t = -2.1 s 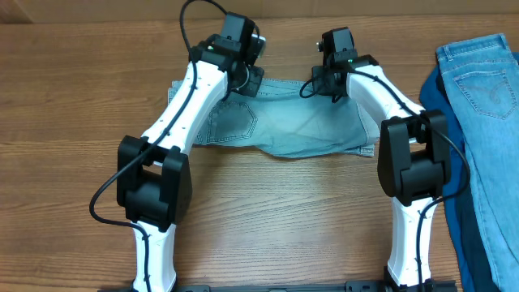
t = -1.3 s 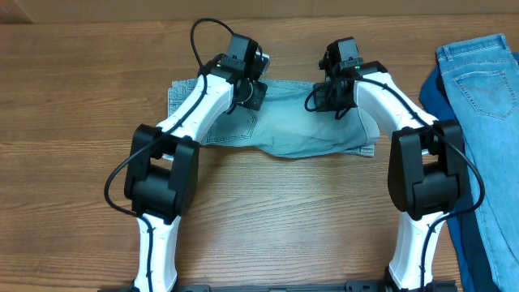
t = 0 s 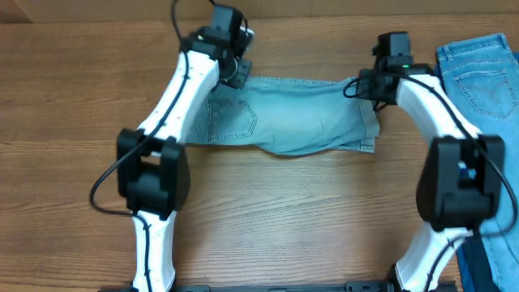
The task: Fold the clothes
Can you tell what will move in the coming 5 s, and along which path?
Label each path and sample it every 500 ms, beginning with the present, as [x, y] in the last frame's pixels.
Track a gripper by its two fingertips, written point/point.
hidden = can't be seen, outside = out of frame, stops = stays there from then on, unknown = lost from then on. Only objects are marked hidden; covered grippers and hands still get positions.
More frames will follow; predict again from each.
light blue denim shorts: [272, 115] [272, 115] [272, 115] [272, 116] [272, 116] [272, 116] [269, 115] [272, 114] [273, 114] [268, 113] [260, 112]
robot's left gripper: [229, 75]/[238, 78] [189, 115]/[194, 114] [208, 131]/[209, 131] [194, 133]/[194, 133] [169, 97]/[183, 96] [178, 97]/[195, 96] [178, 96]/[195, 95] [192, 93]/[195, 92] [237, 98]/[237, 98] [285, 111]/[285, 111] [275, 116]/[275, 116]
robot's right gripper: [368, 89]/[369, 90] [361, 113]/[361, 114] [337, 131]/[337, 131] [357, 139]/[358, 139] [373, 108]/[396, 117] [364, 133]/[383, 144] [351, 134]/[358, 140] [359, 135]/[359, 135] [360, 131]/[360, 131] [351, 116]/[351, 116] [352, 112]/[352, 112]

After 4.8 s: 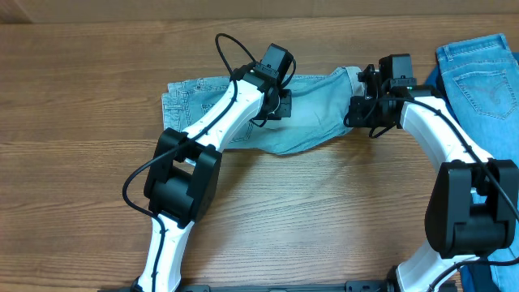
light blue denim shorts: [264, 112] [254, 112] [243, 111] [235, 110] [229, 109] [223, 109] [221, 111] stops
robot's left gripper: [276, 111]/[276, 111] [278, 117]/[278, 117] [232, 94]/[232, 94] [199, 85]/[200, 85] [165, 84]/[165, 84] [158, 87]/[158, 87] [158, 88]/[158, 87] [158, 88]/[159, 88] [159, 74]/[159, 74] [223, 82]/[223, 82] [217, 102]/[217, 102]
robot's right gripper: [351, 117]/[352, 117] [334, 104]/[334, 104] [293, 121]/[294, 121] [275, 98]/[276, 97] [247, 103]/[248, 103] [215, 118]/[215, 118] [205, 126]/[205, 126] [201, 126]/[207, 118] [200, 129]/[225, 108] [272, 95]/[272, 95] [264, 125]/[264, 125]

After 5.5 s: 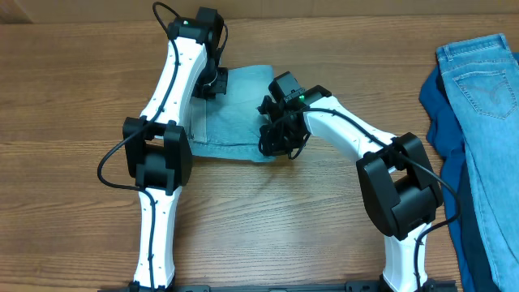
robot's left gripper: [209, 99]/[209, 99] [210, 109]/[210, 109] [207, 89]/[207, 89] [195, 107]/[195, 107] [184, 75]/[184, 75] [181, 117]/[181, 117] [174, 86]/[174, 86] [189, 114]/[189, 114] [182, 87]/[185, 87] [157, 113]/[191, 103] [175, 133]/[205, 126]
robot's right gripper: [266, 155]/[266, 155] [271, 156]/[271, 156] [256, 125]/[256, 125] [252, 144]/[252, 144] [241, 99]/[241, 99] [256, 92]/[256, 92] [261, 88]/[263, 88] [249, 135]/[249, 135] [250, 144]/[251, 144] [282, 116]/[291, 116] [307, 99]/[330, 101]

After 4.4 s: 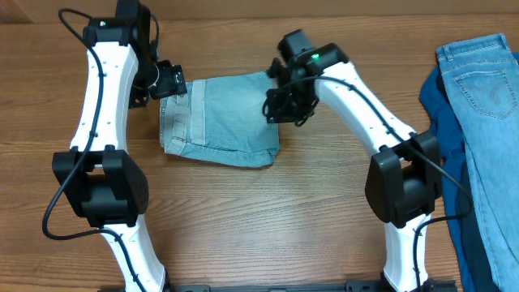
light blue denim shorts: [221, 120] [221, 120] [221, 120] [227, 119] [233, 118] [233, 118] [230, 119] [230, 119] [239, 119] [250, 119] [254, 113]
robot's left gripper: [148, 107]/[183, 97] [174, 133]/[207, 126] [161, 124]/[197, 117] [169, 130]/[203, 122] [182, 129]/[214, 120] [182, 129]/[214, 121] [171, 132]/[206, 126] [175, 131]/[210, 125] [209, 125]/[223, 121] [211, 125]/[241, 117] [221, 121]/[235, 120]
robot's right gripper: [271, 121]/[278, 121] [307, 101]/[330, 102] [307, 98]/[329, 100] [306, 98]/[328, 99] [286, 103]/[301, 101] [262, 118]/[262, 118] [261, 120]/[261, 120] stops

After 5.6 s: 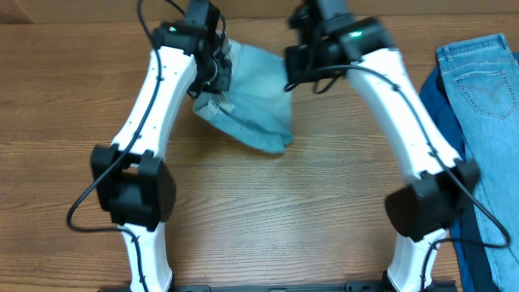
light blue denim shorts: [246, 93] [133, 107] [42, 122] [23, 127] [56, 93] [84, 78] [109, 76] [135, 77] [164, 88] stops
robot's left gripper: [217, 91]/[220, 91] [123, 81]/[128, 80] [5, 122]/[10, 122] outside [43, 90]/[48, 89] [21, 54]/[26, 55] [56, 72]/[60, 74] [155, 68]/[161, 70] [221, 69]/[234, 72] [183, 85]/[184, 85] [198, 111]/[198, 111]
robot's right gripper: [289, 75]/[289, 75] [385, 60]/[392, 63] [386, 59]/[393, 62] [390, 60]/[395, 62] [390, 62]/[395, 64] [398, 64]/[403, 66] [398, 64]/[403, 66] [398, 64]/[403, 66] [398, 65]/[403, 67] [393, 63]/[435, 76] [394, 63]/[436, 76]

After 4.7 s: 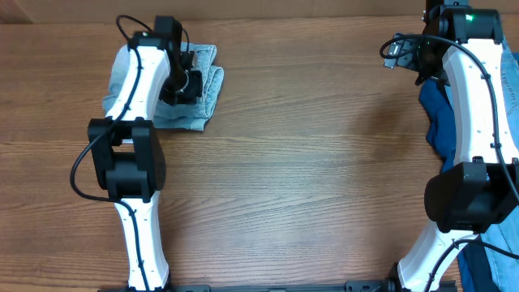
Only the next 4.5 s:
light blue denim shorts: [164, 86] [165, 88] [165, 88] [165, 88] [165, 88] [162, 89] [143, 89] [117, 88] [110, 90] [105, 91]
robot's left gripper: [194, 103]/[196, 103] [181, 88]/[183, 88] [168, 95]/[169, 95] [137, 147]/[137, 147] [114, 121]/[114, 121] [209, 54]/[209, 54] [206, 105]/[206, 105] [152, 131]/[153, 130] [149, 114]/[149, 114] [130, 64]/[130, 64]

